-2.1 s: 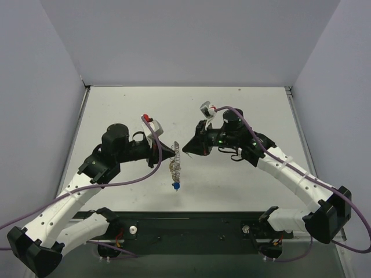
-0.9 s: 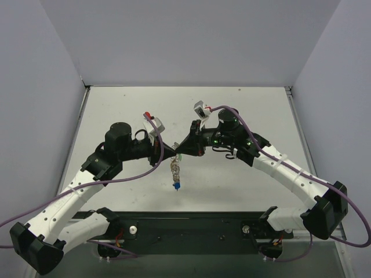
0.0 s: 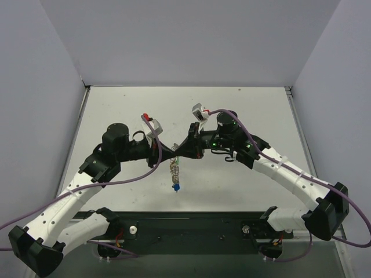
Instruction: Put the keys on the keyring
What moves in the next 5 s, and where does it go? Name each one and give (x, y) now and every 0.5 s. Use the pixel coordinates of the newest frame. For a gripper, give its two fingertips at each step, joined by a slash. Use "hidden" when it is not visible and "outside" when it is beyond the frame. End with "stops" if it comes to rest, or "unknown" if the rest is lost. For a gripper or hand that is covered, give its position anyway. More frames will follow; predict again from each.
large metal keyring with keys: (174, 164) (176, 166) (176, 165) (177, 165) (179, 166) (179, 167) (179, 168) (179, 172) (180, 173) (180, 173) (178, 175)
green-tagged key: (177, 158) (179, 160) (181, 159) (182, 159) (181, 160) (180, 161) (181, 163) (183, 166) stops
robot's left gripper: (176, 154)/(176, 154) (176, 157)/(176, 157) (177, 155)/(177, 155) (178, 156)/(178, 156) (179, 155)/(179, 155) (180, 155)/(180, 155) (181, 157)/(181, 157) (181, 161)/(181, 161) stops
robot's right gripper: (175, 152)/(175, 152) (175, 153)/(175, 153) (178, 152)/(178, 152) (182, 150)/(182, 149) (187, 150)/(191, 140) (191, 152)/(194, 140) (191, 157)/(193, 144) (192, 162)/(192, 149) (188, 172)/(187, 156) (187, 171)/(185, 155) (183, 170)/(181, 156)

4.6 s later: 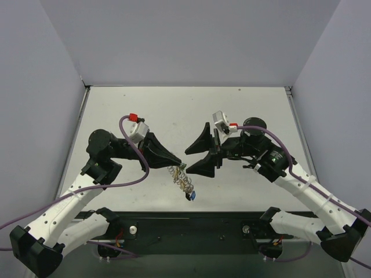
large metal keyring with keys: (180, 173) (177, 176) (176, 177) (182, 172) (181, 171) (181, 175) (175, 177) (176, 176) (176, 179) (175, 182) (177, 178)
robot's right gripper: (186, 170)/(185, 154) (182, 167)/(181, 159) (181, 166)/(180, 161) (182, 169)/(180, 155) (182, 168)/(181, 158) (184, 168)/(183, 157) (182, 165)/(182, 160) (183, 167)/(182, 153) (182, 163)/(181, 159) (180, 162)/(180, 162) (181, 166)/(179, 158)

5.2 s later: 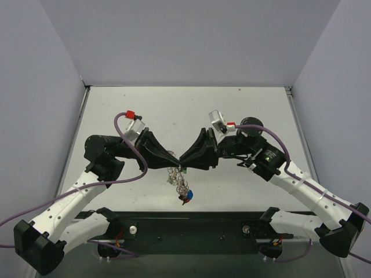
large metal keyring with keys: (177, 174) (179, 177) (178, 160) (179, 168) (186, 168) (188, 170) (187, 171) (188, 168) (192, 162) stops
green-tagged key: (184, 170) (183, 168) (184, 161) (185, 163) (193, 169) (191, 169) (191, 169) (192, 162) (194, 158) (196, 157) (194, 154)
robot's left gripper: (179, 163)/(179, 163) (179, 164)/(179, 164) (175, 158)/(172, 175) (174, 142)/(174, 157) (180, 148)/(181, 159) (185, 157)/(185, 166) (188, 161)/(188, 162) (190, 159)/(190, 159) (194, 153)/(194, 153) (192, 150)/(192, 150) (191, 150)/(191, 150)
robot's right gripper: (180, 164)/(180, 161) (179, 162)/(179, 162) (181, 154)/(181, 154) (182, 158)/(182, 158) (187, 161)/(187, 161) (188, 163)/(188, 163) (188, 163)/(188, 163) (190, 163)/(190, 158) (199, 152)/(202, 137) (198, 155)/(199, 141) (196, 151)/(196, 150)

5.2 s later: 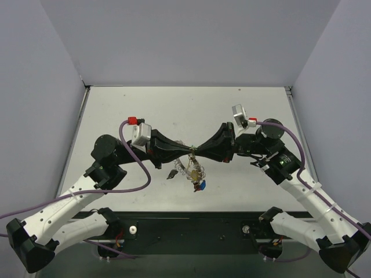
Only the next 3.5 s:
large metal keyring with keys: (189, 162) (187, 160) (181, 163) (179, 161) (185, 153) (189, 133) (188, 134) (190, 139)
green-tagged key: (194, 152) (191, 154) (186, 157) (185, 156) (189, 149) (187, 129) (187, 135) (191, 145)
robot's left gripper: (191, 149)/(191, 149) (189, 148)/(189, 148) (190, 150)/(190, 150) (190, 150)/(190, 150) (187, 141)/(187, 141) (185, 121)/(185, 121) (183, 113)/(183, 113) (182, 144)/(194, 149)
robot's right gripper: (195, 152)/(195, 152) (195, 155)/(195, 155) (192, 159)/(192, 159) (192, 161)/(191, 159) (197, 162)/(204, 148) (200, 163)/(210, 149) (202, 164)/(212, 151) (201, 166)/(212, 154)

